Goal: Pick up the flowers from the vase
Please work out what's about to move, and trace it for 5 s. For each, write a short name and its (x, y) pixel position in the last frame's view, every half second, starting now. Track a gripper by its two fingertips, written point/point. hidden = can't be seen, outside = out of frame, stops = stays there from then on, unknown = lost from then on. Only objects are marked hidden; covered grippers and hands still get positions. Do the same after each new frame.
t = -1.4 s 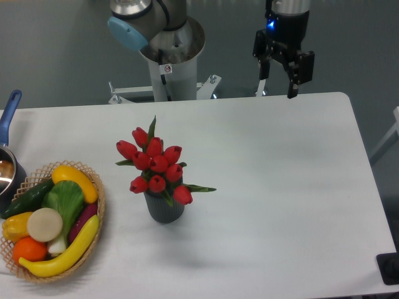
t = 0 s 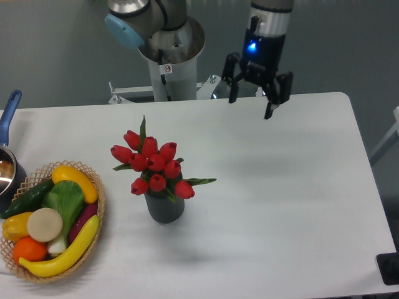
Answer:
red tulip bouquet: (156, 166) (156, 166) (156, 166) (156, 166) (156, 166) (156, 166) (153, 167) (153, 165) (157, 155) (160, 141) (175, 126)
gripper: (268, 116)/(234, 102) (226, 138)/(196, 118) (203, 155)/(175, 131) (186, 172)/(160, 146) (177, 182)/(152, 155) (172, 185)/(150, 159) (164, 181)/(153, 169) (165, 181)/(154, 170) (169, 172)/(155, 160) (166, 158)/(151, 147) (179, 147)/(162, 135)

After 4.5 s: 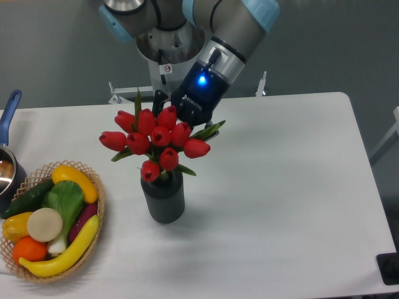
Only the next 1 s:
red tulip bouquet: (160, 141) (175, 126) (197, 116)
gripper: (166, 158)/(151, 147) (179, 147)/(162, 135) (197, 140)/(178, 128)

